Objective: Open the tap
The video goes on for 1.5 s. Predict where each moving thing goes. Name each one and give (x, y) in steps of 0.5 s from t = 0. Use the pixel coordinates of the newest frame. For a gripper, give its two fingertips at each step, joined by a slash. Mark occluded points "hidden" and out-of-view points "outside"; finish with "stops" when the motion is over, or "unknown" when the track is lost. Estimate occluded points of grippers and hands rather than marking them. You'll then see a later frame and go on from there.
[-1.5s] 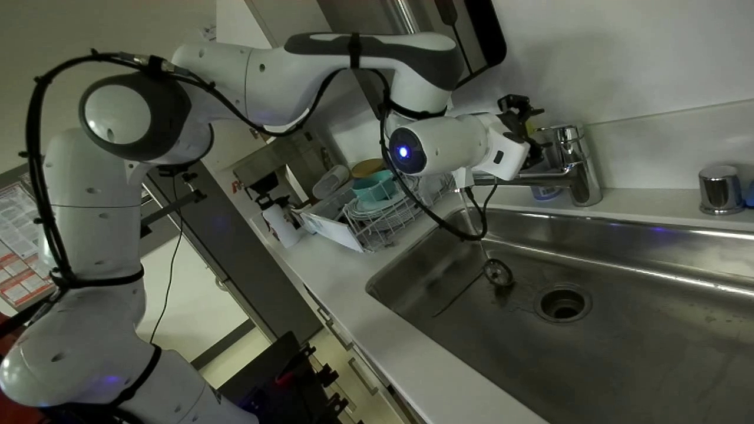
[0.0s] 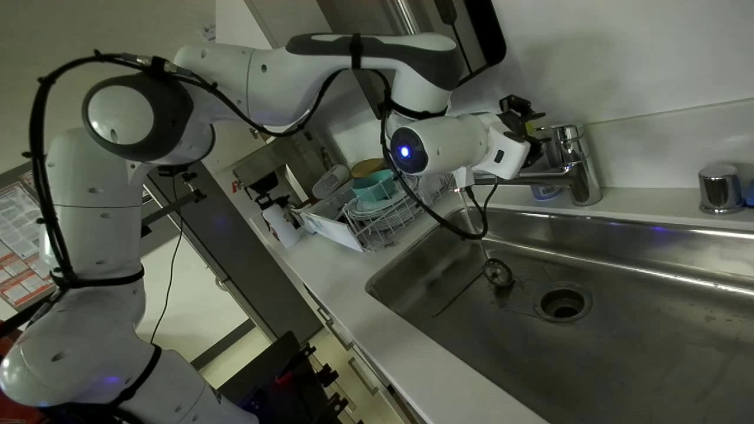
gripper: (546, 143)/(540, 120) (544, 129)/(543, 125) (546, 125)/(544, 121) (548, 121)/(547, 113)

